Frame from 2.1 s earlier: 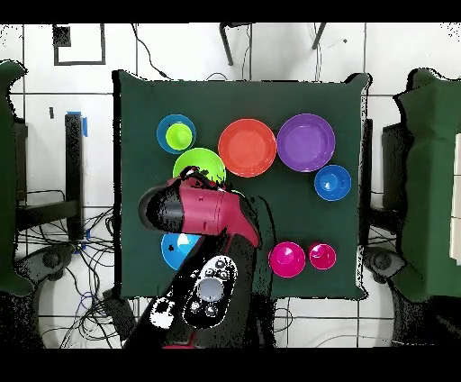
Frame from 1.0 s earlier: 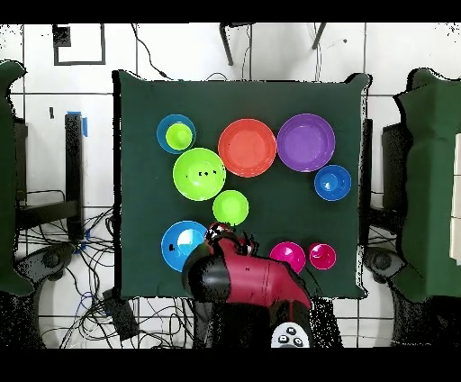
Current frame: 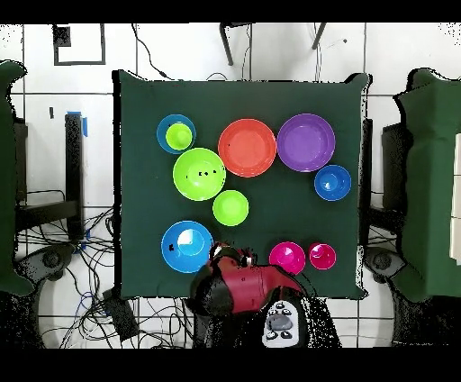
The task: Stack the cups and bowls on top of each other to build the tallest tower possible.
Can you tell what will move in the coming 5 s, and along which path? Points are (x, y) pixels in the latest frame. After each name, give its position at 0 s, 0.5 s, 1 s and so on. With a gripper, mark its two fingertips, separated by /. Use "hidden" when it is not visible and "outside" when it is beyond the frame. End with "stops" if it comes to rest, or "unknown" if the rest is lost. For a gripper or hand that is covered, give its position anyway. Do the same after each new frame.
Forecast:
gripper: (233, 242)/(246, 246) (243, 248)/(257, 251) (251, 245)/(264, 248) (255, 235)/(268, 238) (265, 234)/(279, 237) (272, 237)/(285, 240) (268, 233)/(281, 236) (263, 239)/(276, 242) (264, 249)/(277, 251) (263, 258)/(276, 259) (261, 260)/(274, 261)

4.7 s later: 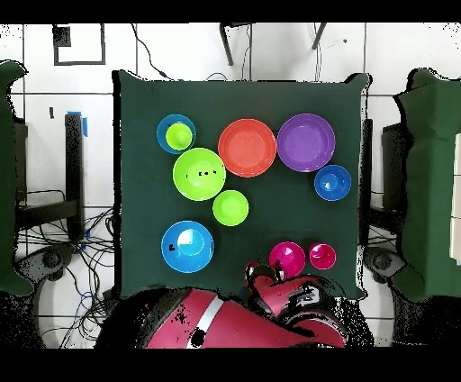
gripper: (262, 258)/(275, 259) (262, 261)/(275, 262) (263, 264)/(276, 265) (263, 262)/(277, 263) (270, 257)/(270, 257) (270, 257)/(271, 257) (265, 257)/(278, 258) (264, 259)/(277, 260) (264, 261)/(277, 262) (265, 258)/(278, 258) (268, 247)/(281, 248)

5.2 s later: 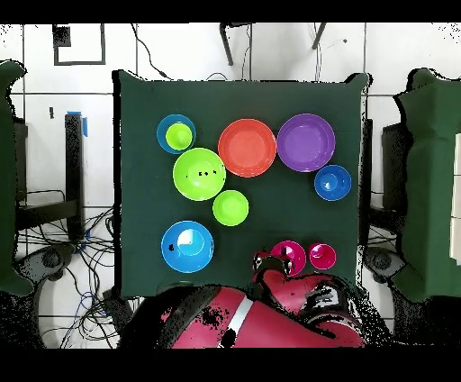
small pink bowl: (288, 258) (288, 258) (288, 258) (287, 260) (287, 261) (279, 262) (267, 257) hidden (225, 203) (215, 172) (217, 151)
gripper: (268, 245)/(281, 247) (265, 251)/(278, 252) (262, 257)/(275, 258) (272, 259)/(273, 259) (274, 256)/(274, 256) (264, 254)/(264, 254) (245, 244)/(245, 244) (230, 224)/(230, 224) (216, 190)/(216, 190) (208, 159)/(208, 159) (211, 139)/(211, 139)

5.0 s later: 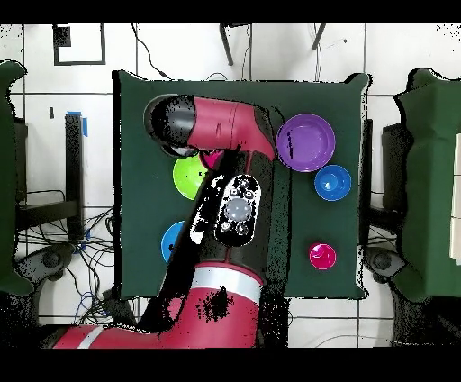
small pink bowl: (217, 151) (209, 141) (196, 133) hidden hidden hidden hidden hidden hidden hidden hidden
gripper: (211, 139)/(211, 139) (200, 128)/(200, 128) (187, 123)/(187, 123) (181, 119)/(181, 119) (173, 120)/(173, 120) (169, 122)/(169, 122) (168, 124)/(168, 124) (174, 125)/(174, 125) (176, 128)/(176, 128) (172, 128)/(172, 128) (166, 123)/(166, 123)

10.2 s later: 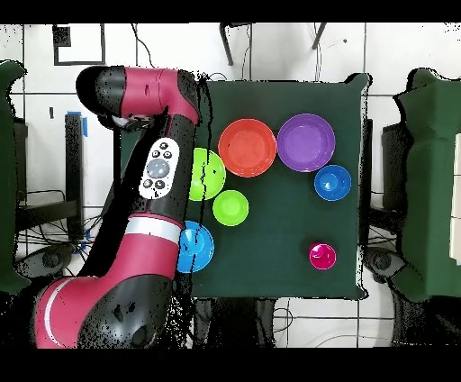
gripper: (163, 123)/(163, 123) (158, 117)/(158, 117) (159, 119)/(159, 119) (165, 120)/(165, 120) (169, 122)/(169, 122) (170, 123)/(170, 123) (171, 125)/(171, 125) (170, 124)/(171, 124) (167, 122)/(176, 133) (163, 126)/(172, 137) (156, 116)/(165, 128)

